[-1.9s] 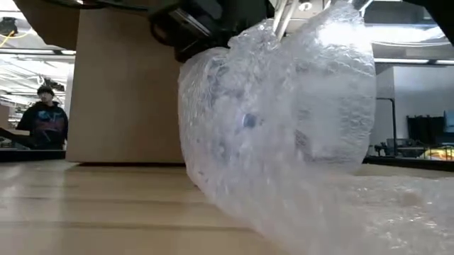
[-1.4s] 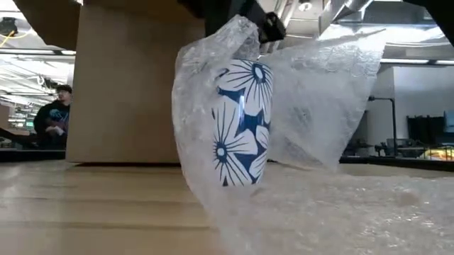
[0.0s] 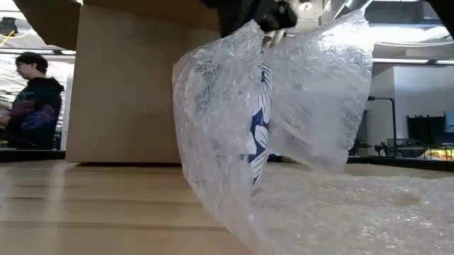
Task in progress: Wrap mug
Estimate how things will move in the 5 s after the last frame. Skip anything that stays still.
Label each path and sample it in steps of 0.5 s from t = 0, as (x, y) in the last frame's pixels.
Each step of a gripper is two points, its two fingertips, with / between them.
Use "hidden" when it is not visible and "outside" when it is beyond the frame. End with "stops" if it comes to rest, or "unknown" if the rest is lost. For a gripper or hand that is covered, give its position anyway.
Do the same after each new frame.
clear bubble wrap sheet: (292, 147) (292, 147) (289, 149) (288, 147) (288, 148) (290, 151) (292, 153) (294, 154) (297, 154) (297, 155) (301, 163)
right gripper: (228, 52)/(245, 46) outside (298, 20)/(366, 86) (263, 27)/(292, 55) (253, 39)/(266, 48) (258, 54)/(273, 57) (256, 70)/(271, 68) (242, 84)/(256, 84) (221, 74)/(237, 74) (226, 80)/(241, 80) (231, 103)/(245, 103)

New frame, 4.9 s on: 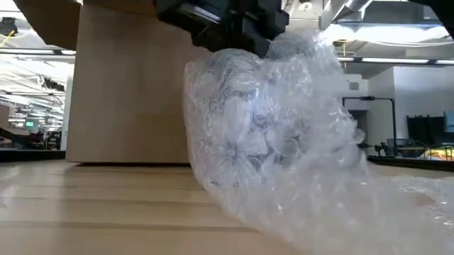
blue and white floral mug: (237, 122) (237, 122) (237, 122) (240, 120) (240, 118) (233, 118) (221, 118) (215, 118) stops
clear bubble wrap sheet: (298, 156) (301, 160) (301, 158) (308, 153) (311, 147) (304, 141) (280, 136) (271, 134) stops
right gripper: (231, 85)/(245, 85) outside (255, 54)/(275, 47) (249, 77)/(265, 74) (243, 97)/(257, 97) (236, 101)/(251, 101) (220, 92)/(235, 92) (239, 75)/(263, 87) (284, 51)/(320, 83) (328, 28)/(377, 80) (348, 138)/(372, 142)

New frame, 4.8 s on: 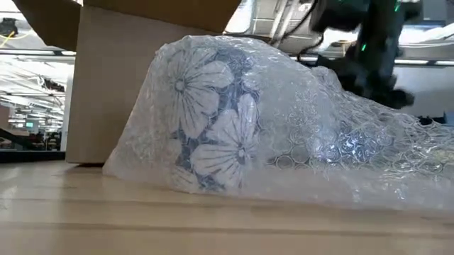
blue and white floral mug: (214, 118) (214, 118) (224, 120) (224, 120) (224, 120) (224, 120) (224, 120) (224, 120) (224, 120) (224, 120) (228, 121)
clear bubble wrap sheet: (270, 133) (270, 133) (278, 135) (280, 132) (281, 130) (282, 129) (281, 131) (280, 132) (279, 132) (282, 126) (283, 108)
left gripper: outside outside outside outside outside (91, 35)/(150, 8) (97, 44)/(161, 22) (104, 53)/(173, 36) (114, 56)/(179, 45) (117, 69)/(178, 65) (132, 76)/(195, 61)
right gripper: (358, 131)/(383, 135) (332, 149)/(356, 152) (333, 149)/(351, 152) (314, 138)/(332, 141) (295, 127)/(313, 130) (299, 122)/(321, 127) (337, 126)/(368, 133) (375, 130)/(416, 140) (414, 154)/(443, 159) (407, 124)/(425, 128) (332, 68)/(349, 71)

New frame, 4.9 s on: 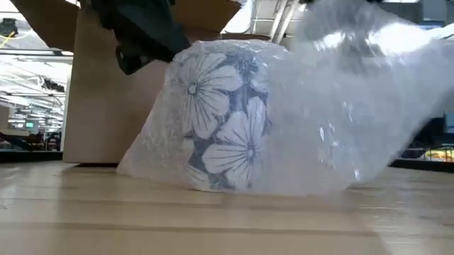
blue and white floral mug: (224, 120) (244, 123) (244, 123) (244, 123) (244, 123) (244, 122) (246, 122) (247, 122) (251, 121) stops
clear bubble wrap sheet: (287, 110) (271, 98) (284, 92) (282, 90) (279, 89) (276, 89) (271, 91) (267, 94) (267, 94) (267, 95) (271, 98)
left gripper: (128, 74)/(190, 61) (150, 84)/(216, 64) (133, 18)/(197, 0) (130, 19)/(192, 4) (112, 38)/(169, 25) (73, 59)/(126, 49) (43, 48)/(93, 38) (13, 36)/(60, 27) (23, 23)/(66, 13) (6, 19)/(52, 9) (3, 16)/(47, 8)
right gripper: (348, 67)/(365, 71) (271, 69)/(285, 69) (262, 72)/(277, 72) (258, 72)/(272, 72) (254, 69)/(268, 69) (251, 69)/(265, 69) (248, 82)/(262, 82) (245, 96)/(259, 96) (248, 96)/(262, 96) (245, 81)/(260, 81) (250, 77)/(266, 77)

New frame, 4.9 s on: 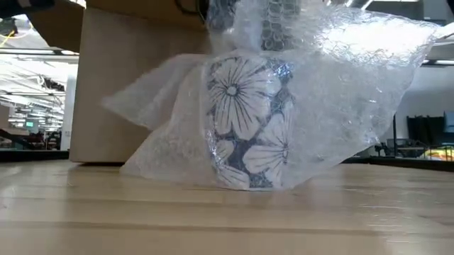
blue and white floral mug: (250, 123) (254, 124) (258, 124) (261, 124) (261, 124) (258, 124) (255, 125) (266, 125) (271, 125) (272, 125) (277, 123)
clear bubble wrap sheet: (270, 97) (274, 100) (279, 103) (275, 109) (264, 116) (253, 121) (242, 126) (253, 124) (261, 122) (259, 121) (265, 118)
left gripper: (3, 16)/(47, 8) (3, 16)/(47, 8) (3, 16)/(47, 8) (3, 16)/(47, 8) (3, 16)/(47, 8) (3, 16)/(48, 7) (3, 15)/(48, 7) (18, 18)/(61, 9) (47, 20)/(85, 11) (60, 21)/(100, 9) (89, 28)/(135, 6)
right gripper: (248, 81)/(264, 81) (257, 59)/(274, 60) (266, 37)/(284, 40) (264, 62)/(281, 63) (257, 98)/(272, 98) (254, 103)/(269, 103) (250, 109)/(266, 109) (263, 54)/(286, 56) (244, 54)/(262, 56) (241, 78)/(257, 78) (246, 74)/(264, 72)

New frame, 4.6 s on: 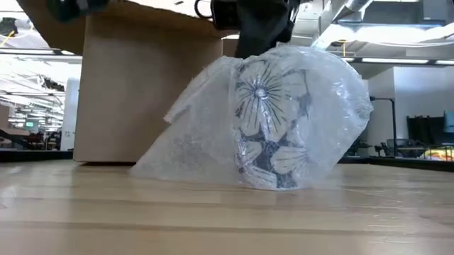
blue and white floral mug: (272, 125) (278, 122) (284, 118) (284, 118) (283, 118) (284, 117) (241, 89) (251, 111) (251, 111) (231, 101) (259, 113)
clear bubble wrap sheet: (259, 121) (267, 117) (275, 113) (268, 112) (257, 112) (245, 111) (181, 86) (160, 113) (160, 113) (152, 117) (174, 115)
left gripper: (61, 21)/(102, 8) (96, 30)/(143, 6) (130, 38)/(185, 4) (135, 51)/(199, 13) (133, 66)/(206, 25) (132, 76)/(213, 29) (131, 74)/(195, 28) (121, 78)/(184, 43) (121, 78)/(184, 43) (106, 71)/(167, 39) (113, 74)/(177, 46)
right gripper: (243, 81)/(258, 81) (247, 72)/(265, 70) (251, 62)/(272, 59) (276, 62)/(297, 61) (306, 65)/(327, 66) (326, 73)/(355, 76) (284, 60)/(330, 67) (273, 57)/(312, 57) (266, 50)/(302, 46) (231, 43)/(277, 46) (270, 67)/(302, 67)

